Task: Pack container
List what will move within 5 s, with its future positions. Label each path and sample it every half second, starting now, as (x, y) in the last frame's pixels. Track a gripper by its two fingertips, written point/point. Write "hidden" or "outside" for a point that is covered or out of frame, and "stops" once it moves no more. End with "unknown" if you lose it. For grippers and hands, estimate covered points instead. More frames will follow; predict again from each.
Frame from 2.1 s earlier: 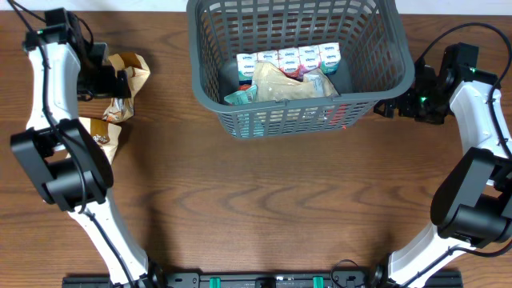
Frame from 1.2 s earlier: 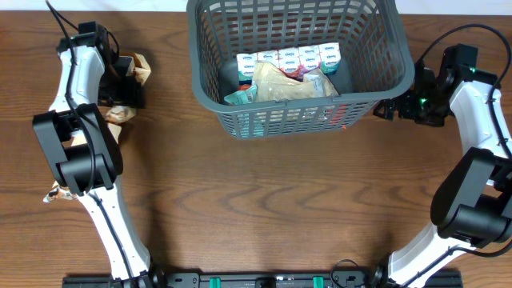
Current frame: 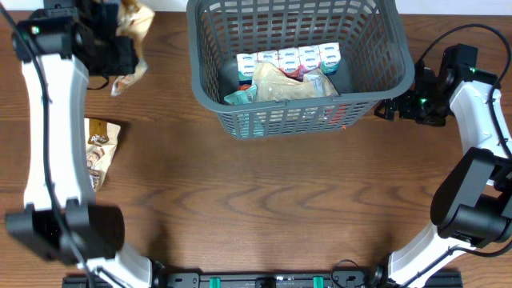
tan and brown snack pouch: (131, 45) (203, 48) (265, 65) (267, 75) (260, 81) stops
robot's left gripper: (131, 60)/(131, 60) (231, 53)/(232, 54) (250, 67)/(251, 67) (248, 62)/(254, 83) (193, 8)/(216, 43) (77, 85)/(119, 95) (36, 127)/(95, 125) (36, 172)/(86, 157) (55, 168)/(96, 160) (57, 159)/(97, 158) (68, 167)/(105, 166)

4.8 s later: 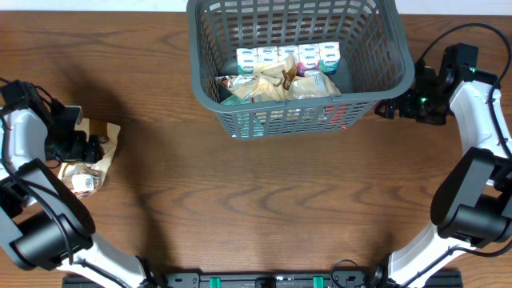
tan and brown snack pouch: (86, 160) (87, 158) (88, 158) (96, 103) (169, 53) (227, 41) (259, 52) (262, 64) (258, 76) (256, 79) (254, 79)
robot's left gripper: (57, 157)/(97, 157) (72, 169)/(108, 168) (94, 169)/(102, 167) (101, 119)/(104, 119) (157, 25)/(163, 27) (238, 10)/(239, 12) (266, 54)/(267, 55) (257, 56)/(275, 86) (231, 31)/(256, 65) (156, 1)/(199, 31) (61, 47)/(113, 54)
robot's right gripper: (381, 111)/(415, 116) (381, 113)/(414, 118) (381, 113)/(414, 118) (381, 112)/(414, 117) (381, 111)/(415, 116) (381, 111)/(415, 116) (381, 112)/(414, 117) (381, 112)/(414, 117) (384, 100)/(417, 104) (409, 51)/(449, 53) (413, 47)/(457, 49)

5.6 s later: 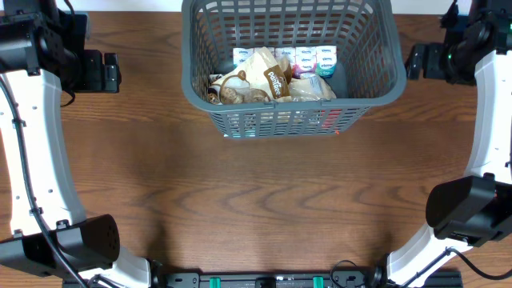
tan and brown snack pouch: (254, 81) (251, 80) (247, 80) (242, 79) (238, 79) stops
tan and brown snack pouch: (251, 79) (248, 78) (244, 78) (238, 76) (234, 75) stops
grey plastic basket: (292, 63) (288, 63) (284, 62) (278, 62) (274, 62) stops
robot's right gripper: (409, 70)/(452, 75) (407, 78)/(450, 83) (397, 76)/(438, 82) (390, 75)/(429, 79) (384, 72)/(422, 74) (392, 75)/(434, 78) (393, 75)/(436, 78) (394, 74)/(436, 78) (379, 98)/(420, 100) (377, 134)/(419, 136) (367, 141)/(409, 141)

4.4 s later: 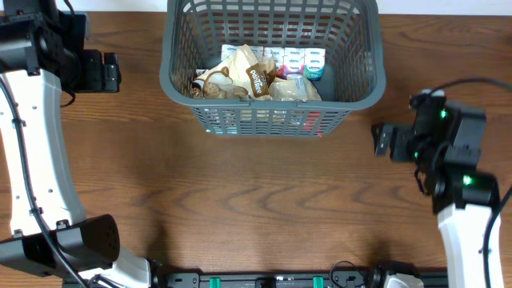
robot's left gripper: (61, 80)/(113, 79) (61, 80)/(113, 79) (61, 80)/(113, 79) (61, 80)/(113, 79) (61, 80)/(113, 79) (61, 80)/(113, 79) (61, 80)/(113, 79) (61, 80)/(113, 79) (61, 80)/(113, 79) (61, 80)/(113, 79) (62, 94)/(115, 89)
robot's right gripper: (378, 128)/(421, 129) (370, 140)/(412, 141) (360, 151)/(402, 149) (369, 158)/(407, 164) (367, 157)/(407, 162) (357, 161)/(398, 159) (349, 164)/(390, 158) (358, 162)/(400, 158) stops

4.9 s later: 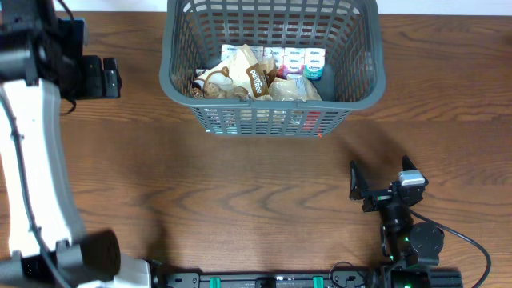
robot's left gripper: (62, 88)/(114, 85) (81, 126)/(132, 118) (109, 159)/(153, 151) (130, 162)/(172, 162) (142, 161)/(185, 167) stops

